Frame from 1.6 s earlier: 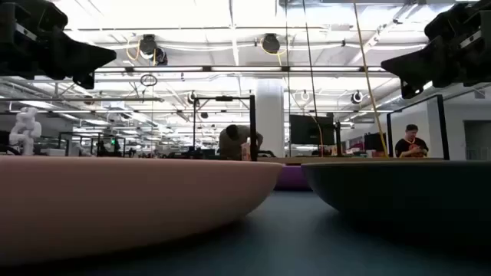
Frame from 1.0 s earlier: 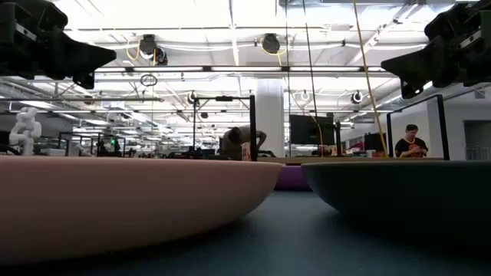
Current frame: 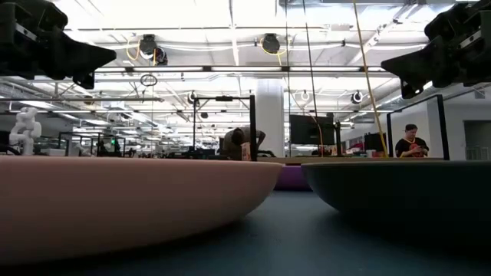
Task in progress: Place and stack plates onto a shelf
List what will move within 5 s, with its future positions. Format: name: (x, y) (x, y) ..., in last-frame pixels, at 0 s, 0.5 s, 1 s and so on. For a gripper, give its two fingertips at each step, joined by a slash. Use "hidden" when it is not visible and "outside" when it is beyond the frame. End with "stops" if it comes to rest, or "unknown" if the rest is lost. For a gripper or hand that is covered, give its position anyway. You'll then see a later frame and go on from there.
robot's right gripper: (385, 74)/(385, 74) (385, 74)/(385, 74) (385, 74)/(385, 74) (385, 74)/(385, 74) (384, 72)/(384, 72) (383, 64)/(383, 64) (383, 37)/(383, 37) outside outside outside outside

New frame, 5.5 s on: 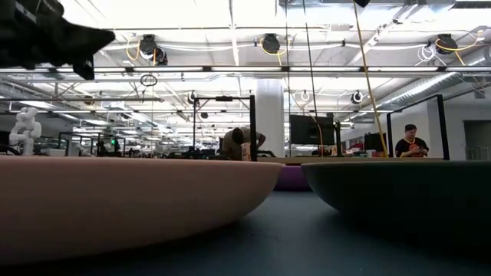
robot's left gripper: (112, 32)/(112, 32) outside outside outside outside outside outside outside outside outside outside
robot's right gripper: (333, 4)/(333, 4) (325, 39)/(325, 39) (333, 43)/(333, 43) (329, 9)/(329, 9) (355, 10)/(355, 10) (409, 46)/(409, 46) (479, 110)/(479, 116) (466, 124)/(469, 139) (440, 139)/(445, 150) (468, 167)/(461, 170) (471, 169)/(470, 169)

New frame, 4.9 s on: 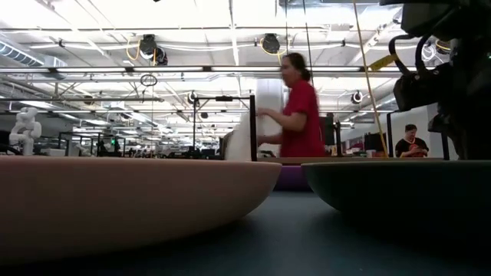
pink plate: hidden (447, 166) (445, 136) (420, 82) (401, 39) (386, 24) (363, 39) (344, 76) (357, 114) (383, 143) (386, 145)
robot's right gripper: (471, 173)/(471, 173) (463, 133)/(463, 134) (449, 80)/(449, 80) (425, 19)/(425, 19) outside outside (354, 6)/(354, 6) (333, 62)/(333, 62) (349, 110)/(349, 110) (375, 134)/(375, 134) (372, 138)/(372, 138)

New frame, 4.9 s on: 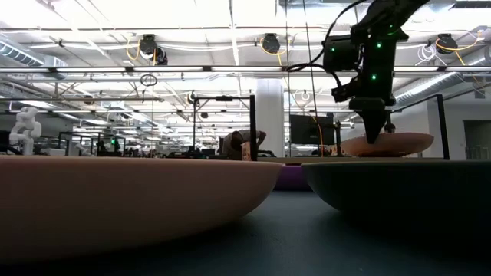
robot's left gripper: outside outside outside outside outside outside (211, 1)/(211, 1) (151, 45)/(151, 45) (88, 100)/(107, 99) (77, 152)/(103, 151) (83, 177)/(104, 176)
robot's right gripper: (373, 138)/(373, 138) (368, 138)/(368, 138) (376, 144)/(376, 144) (379, 149)/(380, 148) (377, 149)/(379, 147) (367, 127)/(373, 125) (366, 78)/(367, 87) (350, 39)/(347, 54) (354, 24)/(349, 44) (350, 18)/(349, 40) (337, 5)/(338, 29)

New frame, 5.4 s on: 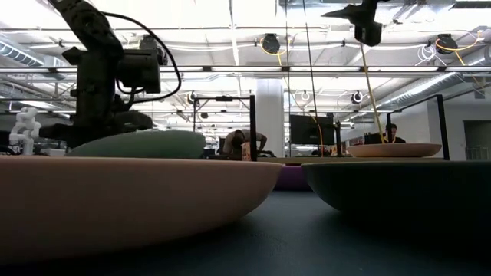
light green plate: (136, 152) (176, 143) (206, 77) (231, 38) (250, 40) (264, 42) (269, 38) (273, 34) (277, 29) (283, 18) (297, 35)
robot's left gripper: (93, 182)/(98, 182) (133, 141)/(133, 141) (172, 89)/(172, 89) (192, 55)/(192, 54) (210, 62)/(211, 62) (223, 53)/(223, 53) (224, 47)/(225, 47) (235, 41)/(236, 41) (240, 35)/(244, 32) (244, 34)/(259, 21) (231, 7)/outside
robot's right gripper: outside/(321, 15) (314, 1)/(317, 25) (312, 9)/(319, 32) (315, 6)/(322, 29) (316, 15)/(324, 35) (317, 23)/(324, 37) (315, 26)/(321, 37) (317, 25)/(322, 33) (321, 32)/(321, 33) (325, 31)/(325, 31) (338, 51)/(338, 51)

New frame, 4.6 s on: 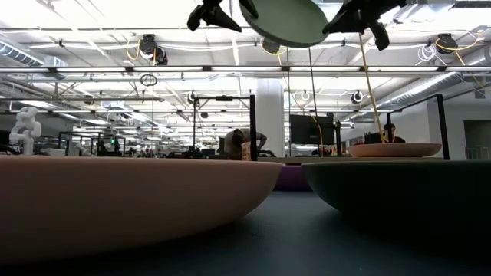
light green plate: (284, 16) (300, 39) (294, 75) (297, 90) (299, 122) (298, 137) (296, 136) (298, 144) (298, 149) stops
robot's left gripper: (242, 28)/(257, 14) (227, 12)/outside (212, 37)/(226, 26) (207, 42)/(222, 32) (203, 46)/(217, 37) (203, 53)/(218, 45) (203, 54)/(218, 46) (203, 54)/(218, 45) (201, 60)/(216, 51) (207, 72)/(222, 61) (213, 66)/(228, 52)
robot's right gripper: (328, 31)/(328, 32) (339, 57)/(339, 57) (331, 85)/(331, 85) (332, 97)/(332, 97) (332, 120)/(332, 120) (332, 133)/(332, 133) (330, 133)/(330, 133) (330, 136)/(332, 137) (336, 119)/(340, 121) (366, 129)/(367, 129) (363, 149)/(363, 149)

